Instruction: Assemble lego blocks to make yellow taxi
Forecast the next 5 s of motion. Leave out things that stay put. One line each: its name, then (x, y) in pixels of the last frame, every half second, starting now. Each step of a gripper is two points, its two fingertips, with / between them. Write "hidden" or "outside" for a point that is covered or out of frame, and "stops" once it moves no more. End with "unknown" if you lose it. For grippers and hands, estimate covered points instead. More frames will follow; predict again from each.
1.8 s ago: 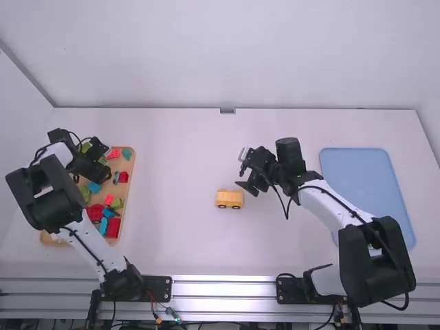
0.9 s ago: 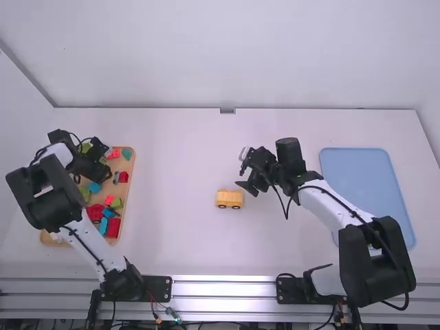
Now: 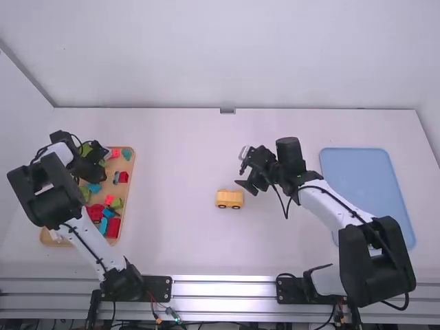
robot's left gripper: (99, 176)/(104, 178) (96, 166)/(102, 168) (177, 166)/(179, 172) (198, 192)/(198, 199) (199, 194)/(199, 200) (201, 185)/(200, 207) (195, 181)/(195, 204) (200, 188)/(199, 201) (200, 191)/(200, 198) stops
robot's right gripper: (236, 181)/(247, 155) (237, 180)/(248, 155) (243, 170)/(258, 148) (250, 168)/(268, 147) (250, 171)/(268, 150) (250, 171)/(268, 151) (250, 172)/(267, 151) (248, 173)/(265, 151) (247, 174)/(264, 152) (247, 174)/(263, 152) (243, 185)/(255, 160)

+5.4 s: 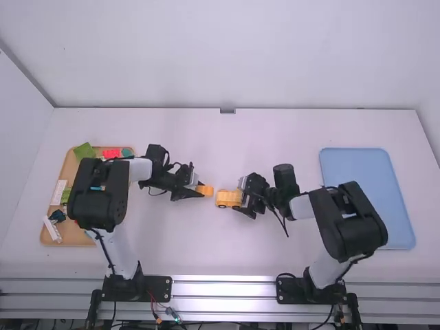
yellow lego brick: (204, 190) (211, 191) (215, 188) (218, 187) (219, 190) (221, 193) (222, 194) (223, 196) stops
robot's left gripper: (205, 188)/(204, 195) (210, 187)/(209, 194) (215, 184)/(215, 191) (217, 184)/(218, 192) (220, 187)/(220, 194) (224, 191)/(224, 198) (224, 191)/(224, 198) (224, 193)/(224, 200) (226, 194)/(226, 200) (226, 193)/(226, 200) (230, 195)/(230, 202)
robot's right gripper: (233, 208)/(238, 182) (228, 209)/(232, 184) (228, 209)/(231, 184) (230, 208)/(233, 189) (230, 208)/(232, 192) (228, 206)/(229, 190) stops

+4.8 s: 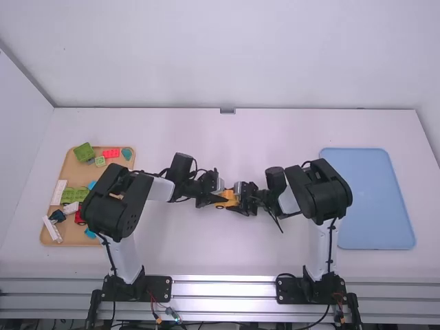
robot's left gripper: (227, 193)/(227, 200) (230, 194)/(230, 201) (226, 195)/(227, 202) (225, 192)/(227, 199) (219, 192)/(220, 199) (218, 193)/(218, 200) (223, 195)/(223, 202) (223, 193)/(223, 200) (225, 194)/(225, 201) stops

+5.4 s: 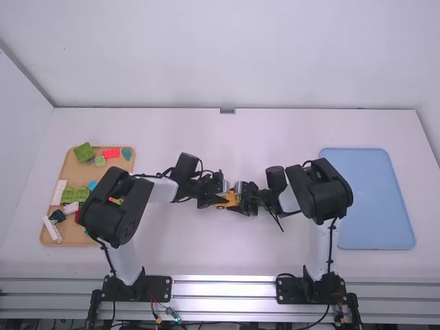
yellow lego car base with wheels: (228, 199) (226, 200) (225, 201) (226, 196) (267, 170) (334, 169) (359, 187) hidden hidden (358, 195) (358, 195)
yellow lego brick: (226, 196) (225, 197) (223, 197) (224, 192) (265, 165) (334, 165) (361, 183) hidden hidden (362, 191) (362, 191)
robot's left gripper: (228, 194)/(228, 201) (227, 194)/(228, 201) (227, 195)/(227, 205) (201, 160)/(207, 187) (174, 146)/(190, 166) (171, 141)/(188, 161) (165, 139)/(185, 154) (162, 133)/(187, 145) (143, 119)/(174, 130) (135, 160)/(157, 163) (139, 188)/(150, 189)
robot's right gripper: (227, 207)/(228, 192) (227, 208)/(228, 192) (225, 209)/(226, 194) (225, 208)/(225, 192) (257, 167)/(267, 156) (341, 171)/(360, 173) (351, 188)/(371, 195) (344, 180)/(375, 187) (326, 151)/(362, 152) (307, 171)/(330, 171) (305, 194)/(316, 195)

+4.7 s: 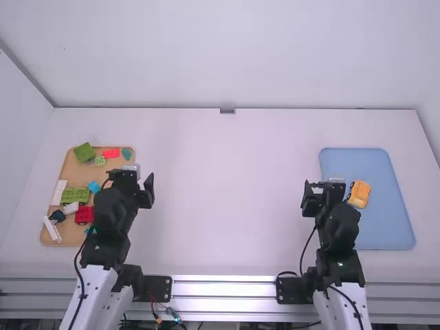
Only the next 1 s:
robot's left gripper: (134, 173)/(152, 174) (143, 195)/(150, 195) (141, 189)/(142, 189)
robot's right gripper: (306, 182)/(324, 182) (309, 191)/(316, 191) (315, 189)/(315, 189)

